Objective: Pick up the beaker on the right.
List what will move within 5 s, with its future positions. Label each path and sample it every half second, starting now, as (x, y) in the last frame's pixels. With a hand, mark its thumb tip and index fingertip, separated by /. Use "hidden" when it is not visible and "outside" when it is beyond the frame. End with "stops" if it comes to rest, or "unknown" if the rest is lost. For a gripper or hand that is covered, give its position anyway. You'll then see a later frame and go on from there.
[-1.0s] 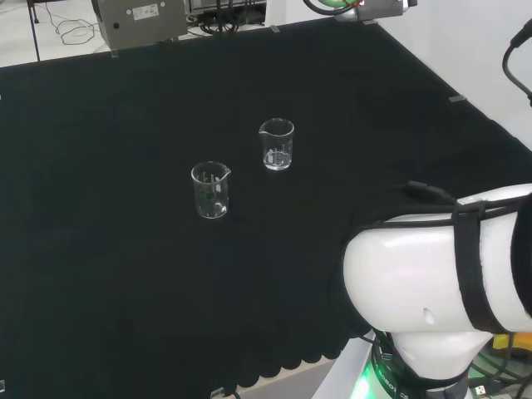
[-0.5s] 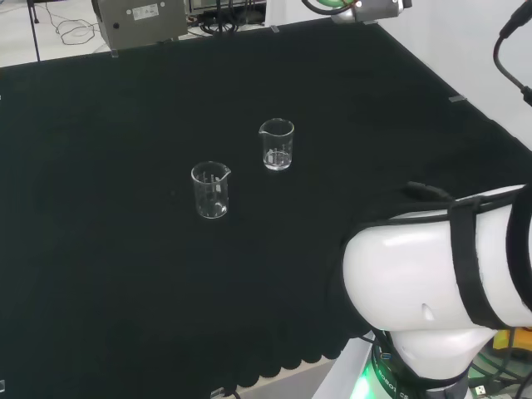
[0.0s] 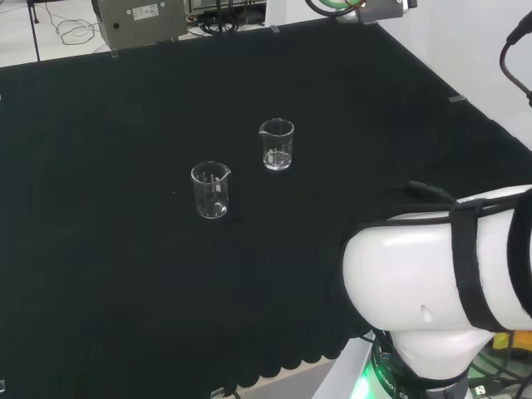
white and black robot hand: outside outside (282, 33)/(299, 7) (282, 73)/(297, 39) (287, 98)/(297, 59) (282, 106)/(288, 68) (281, 122)/(286, 83) (278, 127)/(278, 88) (278, 139)/(271, 97) (277, 145)/(269, 104) (275, 147)/(268, 110)

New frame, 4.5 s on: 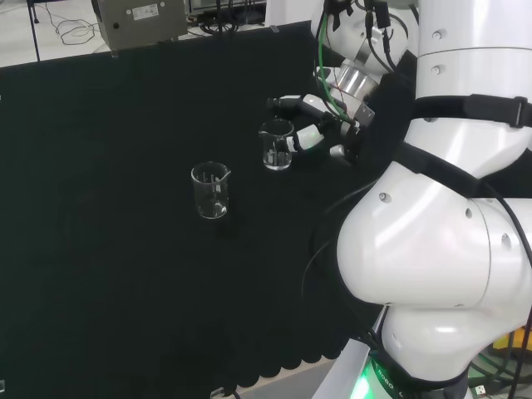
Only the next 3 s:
clear glass beaker with liquid: (277, 145) (277, 145) (277, 145) (277, 145) (278, 144) (281, 133) (285, 122)
white and black robot hand: (277, 145)/(269, 104) (275, 147)/(268, 110) (272, 150)/(266, 117) (270, 153)/(264, 123) (269, 155)/(265, 128) (272, 145)/(268, 116) (275, 136)/(271, 105)

